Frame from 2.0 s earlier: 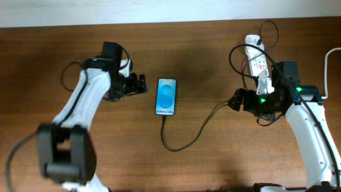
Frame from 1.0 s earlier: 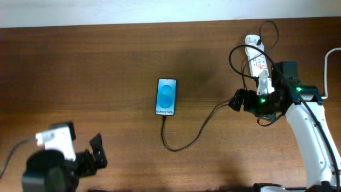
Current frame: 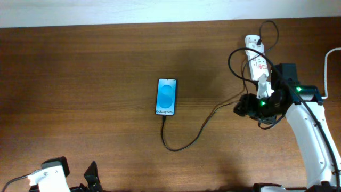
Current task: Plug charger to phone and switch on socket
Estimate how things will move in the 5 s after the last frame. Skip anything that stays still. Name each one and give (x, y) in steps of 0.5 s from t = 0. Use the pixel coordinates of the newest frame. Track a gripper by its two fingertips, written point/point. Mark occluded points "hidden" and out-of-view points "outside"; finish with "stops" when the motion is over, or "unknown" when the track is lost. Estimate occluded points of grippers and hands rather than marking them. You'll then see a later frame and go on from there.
robot's right gripper: (235, 110)/(250, 115) (278, 104)/(278, 104) (290, 113)/(290, 113) (301, 89)/(302, 89) (287, 65)/(287, 65) (287, 51)/(287, 51) (282, 49)/(282, 49) (265, 52)/(265, 52) (266, 53)/(266, 53) (263, 52)/(263, 52) (262, 53)/(262, 53)

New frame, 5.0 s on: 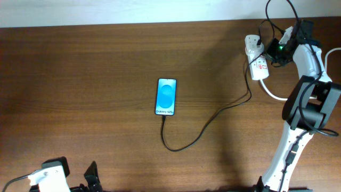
robot's right gripper: (262, 53)/(262, 53) (261, 53)/(261, 53) (261, 54)/(261, 54) (259, 56)/(259, 56) (257, 66)/(257, 66) (302, 62)/(302, 62) (304, 107)/(323, 113) (292, 160)/(337, 170) (282, 146)/(322, 151) (254, 117)/(289, 107) (252, 109)/(279, 108)

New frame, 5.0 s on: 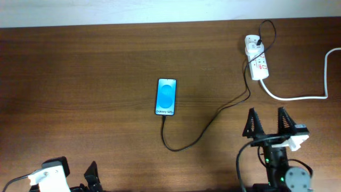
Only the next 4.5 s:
robot's left gripper: (59, 171)/(95, 163) (59, 171)/(95, 163) (59, 171)/(95, 163) (56, 162)/(92, 154) (78, 130)/(109, 125) (87, 124)/(115, 122) (89, 123)/(118, 123) stops
robot's right gripper: (252, 109)/(279, 108) (246, 113)/(270, 116) stops

